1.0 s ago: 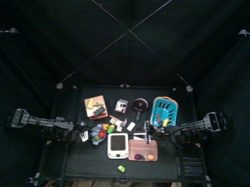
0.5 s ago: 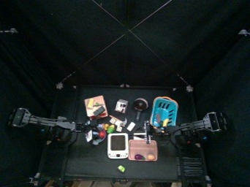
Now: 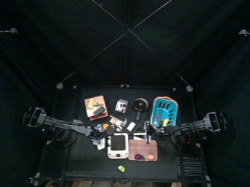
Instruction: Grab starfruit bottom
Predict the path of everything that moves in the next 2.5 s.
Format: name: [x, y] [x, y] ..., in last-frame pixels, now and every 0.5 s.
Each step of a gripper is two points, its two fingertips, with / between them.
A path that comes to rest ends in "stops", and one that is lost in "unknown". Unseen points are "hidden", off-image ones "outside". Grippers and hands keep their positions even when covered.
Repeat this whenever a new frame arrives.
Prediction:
left gripper: [112, 139]/[112, 135] [112, 158]/[116, 151] [114, 164]/[119, 155] [117, 166]/[122, 157] [118, 167]/[123, 159] [119, 169]/[124, 161]

